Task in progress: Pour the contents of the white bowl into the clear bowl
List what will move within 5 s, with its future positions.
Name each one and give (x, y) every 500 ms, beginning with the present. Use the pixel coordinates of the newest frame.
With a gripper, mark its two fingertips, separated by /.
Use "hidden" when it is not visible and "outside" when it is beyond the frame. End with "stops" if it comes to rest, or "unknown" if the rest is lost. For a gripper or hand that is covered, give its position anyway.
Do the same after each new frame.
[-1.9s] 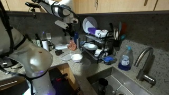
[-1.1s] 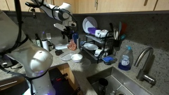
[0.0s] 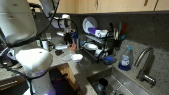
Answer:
gripper: (71, 47)/(67, 45) (72, 50)/(69, 48) (72, 52)/(70, 50) (73, 53)/(70, 50) (75, 55)/(72, 52) (76, 56)/(74, 53) (77, 55)/(74, 53) (78, 56)/(75, 54) (78, 57)/(75, 55) (77, 57)/(75, 55) (76, 57)/(75, 56)

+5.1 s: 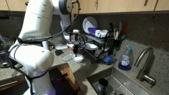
white bowl: (78, 58) (78, 58) (79, 58) (79, 57) (80, 56) (81, 53) (81, 53) stops
white grains: (78, 58) (78, 58) (79, 58) (79, 58) (80, 56) (81, 54) (81, 53) (81, 53) stops
gripper: (76, 56)/(76, 56) (76, 56)/(76, 56) (76, 56)/(76, 56) (78, 55)/(77, 55) (78, 54)/(78, 53) (79, 52)/(79, 51) (79, 50)/(79, 50) (81, 50)/(80, 49) (81, 49)/(81, 48) stops

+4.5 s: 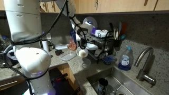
white grains: (82, 54) (82, 54) (82, 55) (81, 55) (82, 55) (83, 54) (84, 55) (84, 58) (85, 64) (85, 67) (85, 67)
gripper: (82, 49)/(82, 48) (82, 50)/(82, 49) (82, 50)/(82, 49) (82, 50)/(82, 49) (83, 49)/(83, 49) (84, 48)/(84, 48) (85, 48)/(85, 47) (86, 48)/(86, 47) (86, 48)/(86, 48) (87, 49)/(87, 48) (87, 49)/(88, 48)

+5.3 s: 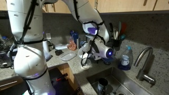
white bowl: (84, 53) (84, 53) (83, 52) (83, 52) (83, 50) (81, 48) (78, 47) (75, 49) (74, 52) (75, 55) (76, 57)
gripper: (87, 49)/(88, 48) (87, 49)/(87, 48) (86, 49)/(87, 48) (86, 48)/(87, 47) (87, 46)/(87, 45) (83, 43)/(84, 42) (79, 43)/(79, 42) (75, 45)/(75, 45) (73, 49)/(73, 48) (74, 52)/(73, 52) (75, 54)/(74, 54)

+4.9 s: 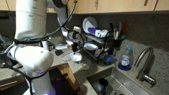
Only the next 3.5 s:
gripper: (75, 54)/(74, 54) (76, 56)/(76, 55) (76, 56)/(76, 55) (75, 56)/(75, 56) (76, 56)/(75, 56) (77, 56)/(76, 56) (78, 56)/(76, 54) (79, 53)/(77, 50)

